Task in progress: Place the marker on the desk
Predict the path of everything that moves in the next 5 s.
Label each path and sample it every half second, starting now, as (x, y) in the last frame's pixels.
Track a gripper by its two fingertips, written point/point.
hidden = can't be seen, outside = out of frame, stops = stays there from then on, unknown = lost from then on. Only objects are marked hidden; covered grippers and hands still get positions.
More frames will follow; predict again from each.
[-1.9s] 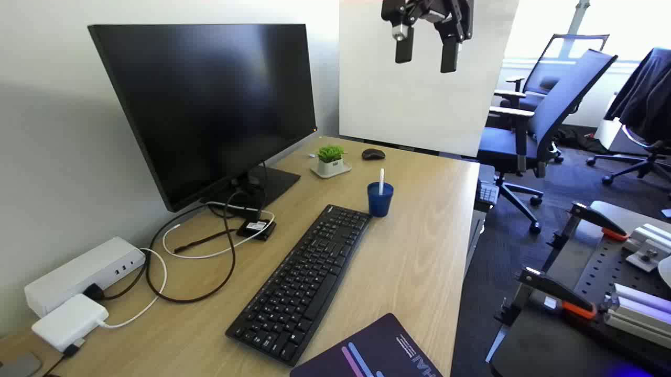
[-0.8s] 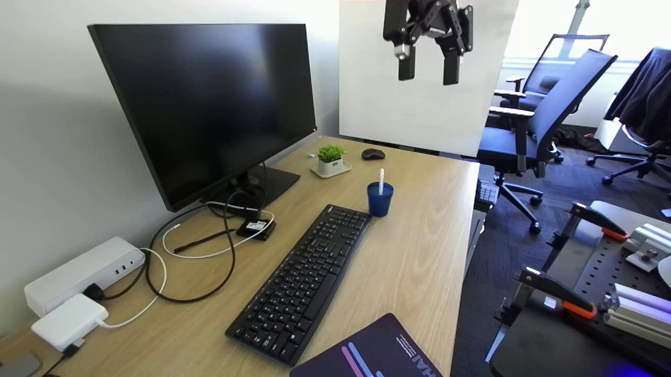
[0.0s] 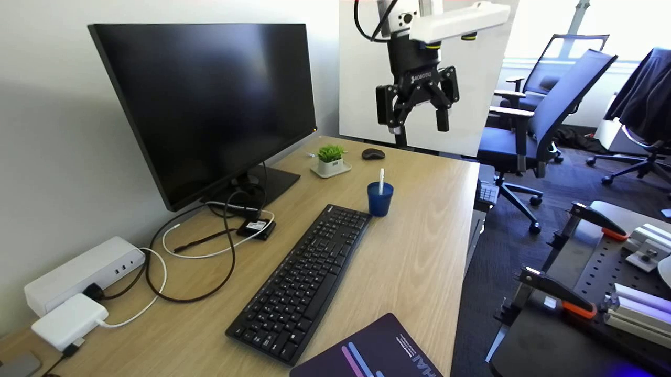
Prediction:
gripper: (440, 129)/(403, 144) (428, 142)/(393, 158) (406, 149)/(374, 162) (393, 159)/(364, 172) (398, 163)/(369, 176) (401, 161)/(372, 173) (399, 157)/(370, 168) (398, 161)/(371, 171) (400, 162)/(373, 173) (401, 167)/(374, 177) (394, 170)/(380, 176)

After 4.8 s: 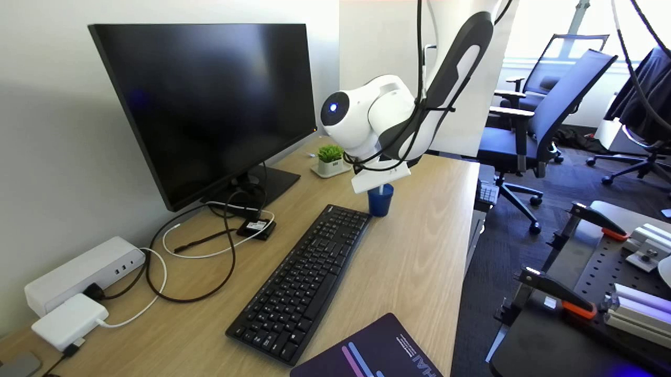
white marker with black cap: (381, 191) (391, 193) (392, 176) (392, 158) (391, 141) (378, 132) (367, 169) (377, 215) (407, 229) (422, 240) (403, 246)
blue plastic cup: (380, 199) (390, 201) (394, 201) (397, 200) stops
gripper: (397, 169)/(377, 177) (390, 171)/(384, 173) (390, 170)/(386, 171) (388, 155)/(385, 156) (387, 117)/(383, 118) (372, 112)/(368, 113) (356, 145)/(351, 146) (348, 188)/(344, 190) (374, 231)/(372, 234) (393, 221)/(392, 223) (372, 235)/(371, 238)

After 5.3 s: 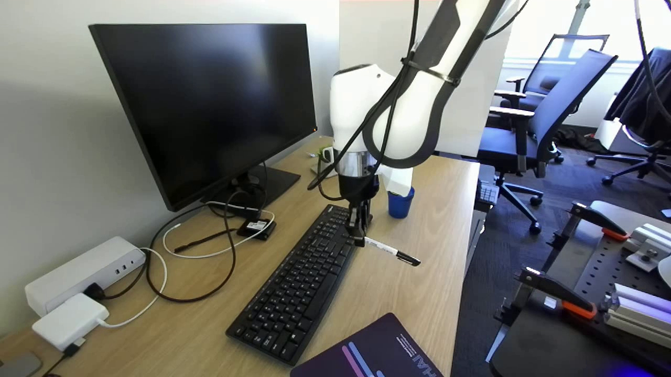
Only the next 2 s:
white marker with black cap: (390, 250) (391, 256) (393, 260) (391, 264) (388, 265)

